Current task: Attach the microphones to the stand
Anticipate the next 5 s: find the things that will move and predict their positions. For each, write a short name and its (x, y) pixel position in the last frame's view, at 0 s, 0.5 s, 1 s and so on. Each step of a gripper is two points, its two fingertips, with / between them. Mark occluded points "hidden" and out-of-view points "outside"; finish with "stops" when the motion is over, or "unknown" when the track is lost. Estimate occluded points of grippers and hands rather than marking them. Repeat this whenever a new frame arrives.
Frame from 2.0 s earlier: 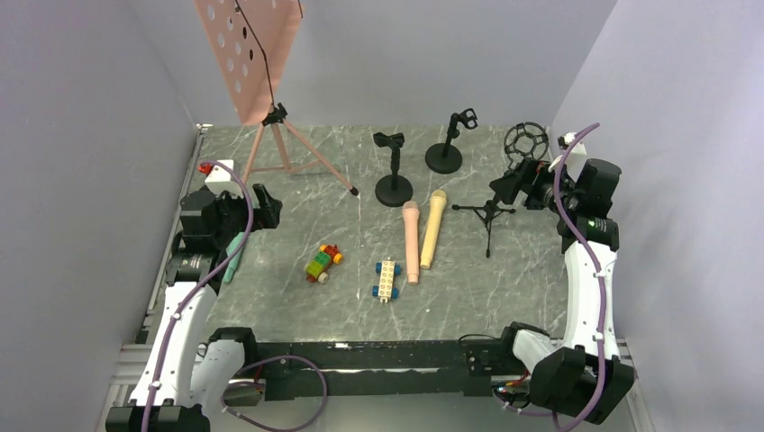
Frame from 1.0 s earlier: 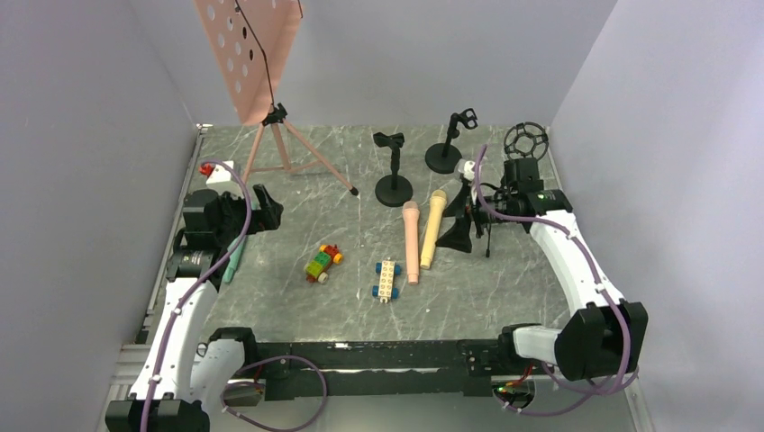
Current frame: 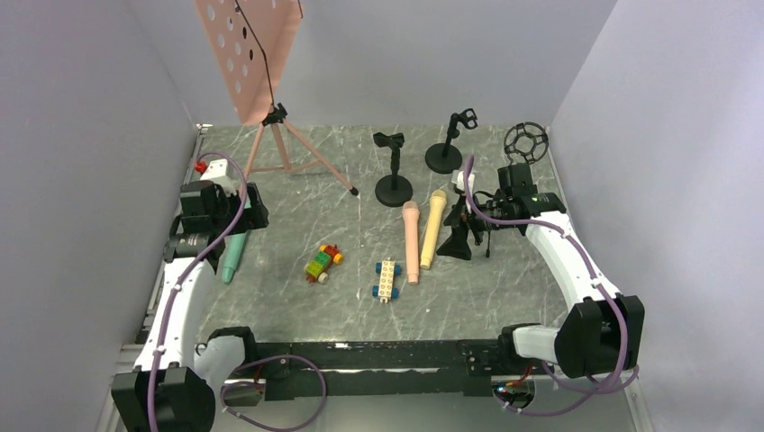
green microphone: (239, 241) (239, 241) (239, 241) (242, 241) (250, 238) (303, 232) (377, 201) (388, 196) (377, 192) (375, 195) (362, 207)
robot's left gripper: (231, 216)/(266, 211) (233, 232)/(266, 226) (228, 233)/(258, 229) (234, 244)/(253, 242) (246, 237)/(257, 237) (300, 233)/(309, 234) (381, 206)/(388, 210) (391, 199)/(398, 202) (381, 194)/(390, 196) (376, 195)/(394, 199) (350, 182)/(367, 189)
robot's right gripper: (437, 251)/(443, 224) (435, 253)/(442, 225) (432, 256)/(437, 228) (430, 259)/(435, 231) (429, 260)/(433, 232) (424, 260)/(426, 234) (399, 274)/(397, 251) (383, 247)/(381, 232) (376, 227)/(371, 223) (377, 231)/(374, 227) (369, 242)/(367, 235)

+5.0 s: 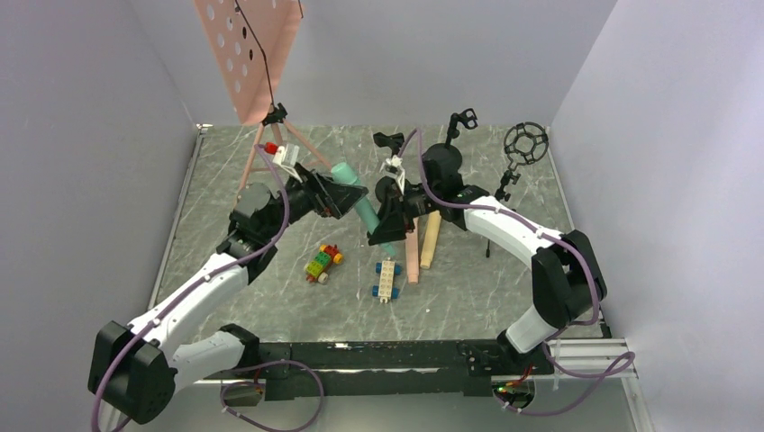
green microphone: (362, 206) (366, 219) (366, 220) (351, 230) (322, 240) (319, 246) stops
robot's left gripper: (350, 182)/(367, 189) (357, 191)/(369, 199) (361, 194)/(367, 199) (347, 202)/(355, 211) (322, 216)/(333, 228) (320, 225)/(331, 237) stops
robot's right gripper: (369, 241)/(367, 235) (373, 253)/(372, 246) (374, 254)/(372, 247) (380, 240)/(378, 214) (412, 172)/(423, 143) (397, 160)/(407, 132) (389, 154)/(399, 128) (391, 164)/(401, 143) (385, 158)/(391, 144) (384, 164)/(390, 148) (387, 160)/(389, 153)

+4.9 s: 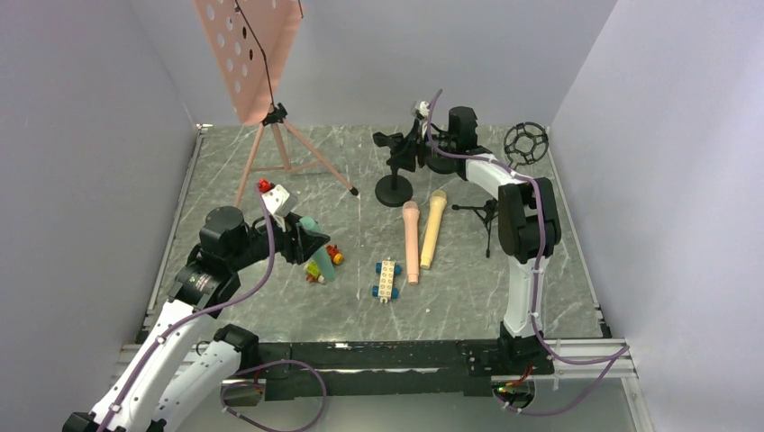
black round-base microphone stand: (393, 173) (393, 177) (378, 209) (372, 216) (367, 222) (357, 169) (366, 156) (368, 204) (372, 227) stops
robot's right gripper: (387, 162)/(390, 152) (387, 159)/(388, 154) (376, 186)/(374, 181) (374, 202)/(372, 197) (357, 202)/(353, 198) (359, 150)/(356, 146) (356, 121)/(359, 114) (351, 189)/(352, 182) (355, 215)/(354, 208) (367, 220)/(364, 202) (383, 207)/(382, 180)

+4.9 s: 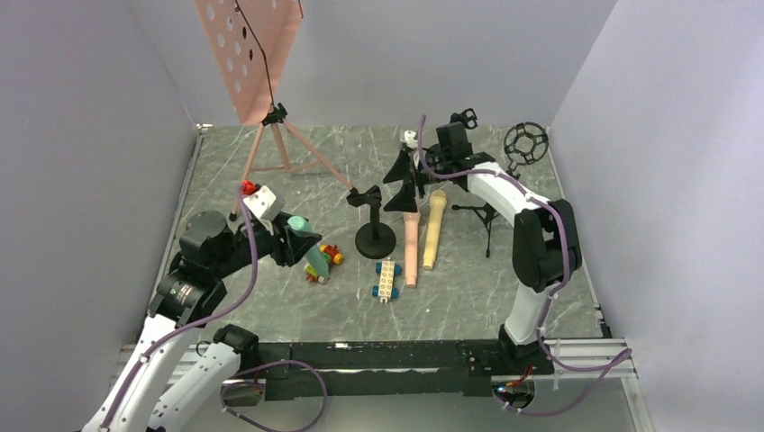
green microphone: (309, 246) (310, 241) (309, 241) (307, 235) (313, 209) (314, 201) (319, 190) (329, 182) (333, 180) (336, 179) (343, 181)
robot's left gripper: (309, 221)/(321, 234) (311, 217)/(323, 230) (310, 218)/(322, 230) (308, 212)/(321, 225) (312, 185)/(326, 197) (315, 177)/(329, 188) (317, 166)/(331, 178) (328, 155)/(342, 166) (333, 156)/(347, 167) (334, 156)/(347, 167) (347, 160)/(359, 171)
robot's right gripper: (383, 209)/(382, 183) (374, 208)/(369, 178) (373, 210)/(369, 182) (374, 208)/(371, 192) (374, 209)/(371, 193) (373, 209)/(371, 193) (373, 207)/(371, 195) (373, 207)/(371, 195) (374, 213)/(370, 192) (373, 205)/(371, 199) (373, 206)/(371, 198)

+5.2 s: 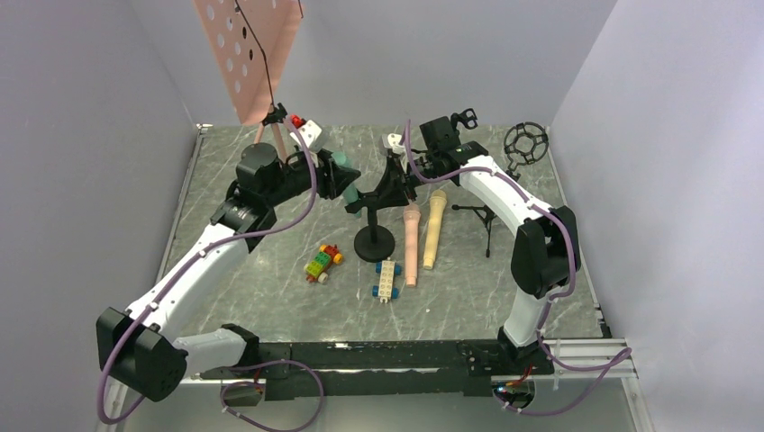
robot's left gripper: (348, 160)/(360, 172) (354, 164)/(366, 174) (350, 171)/(362, 180) (347, 168)/(359, 176) (349, 168)/(360, 176) (349, 168)/(360, 176) (341, 165)/(364, 181) (308, 180)/(337, 198) (288, 208)/(320, 223) (279, 215)/(311, 229) (278, 216)/(311, 230)
robot's right gripper: (373, 206)/(371, 198) (373, 206)/(371, 198) (373, 207)/(371, 199) (374, 214)/(370, 196) (375, 217)/(370, 196) (375, 217)/(370, 197) (375, 217)/(370, 196) (384, 221)/(380, 197) (374, 236)/(371, 210) (364, 221)/(364, 210) (365, 215)/(364, 209)

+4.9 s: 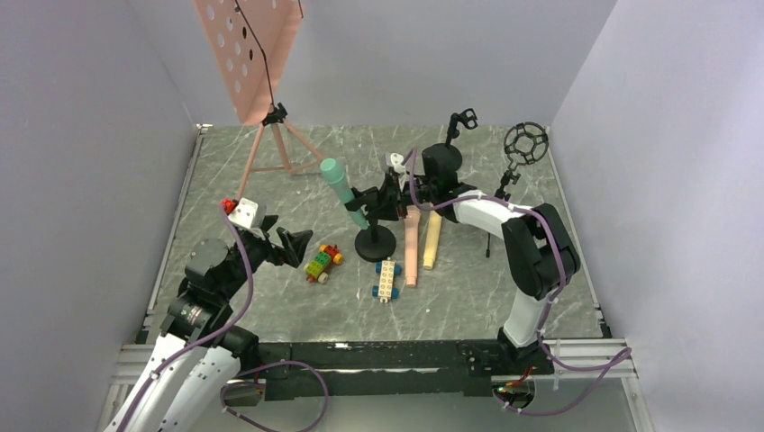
green microphone: (343, 191) (346, 157) (352, 118) (352, 111) (354, 110) (357, 109) stops
black round-base microphone stand: (374, 228) (377, 197) (376, 162) (375, 153) stops
robot's left gripper: (278, 216)/(311, 230) (279, 218)/(311, 231) (279, 217)/(312, 229) (280, 216)/(313, 227) (276, 214)/(310, 226) (277, 212)/(310, 226) (291, 212)/(322, 228) (292, 198)/(322, 212) stops
robot's right gripper: (365, 216)/(365, 210) (365, 188)/(365, 183) (368, 146)/(370, 142) (366, 137)/(368, 133) (366, 152)/(374, 136) (376, 164)/(385, 141) (382, 209)/(380, 180) (411, 234)/(406, 200) (460, 238)/(465, 202) (489, 225)/(509, 200) (509, 199)/(538, 192)

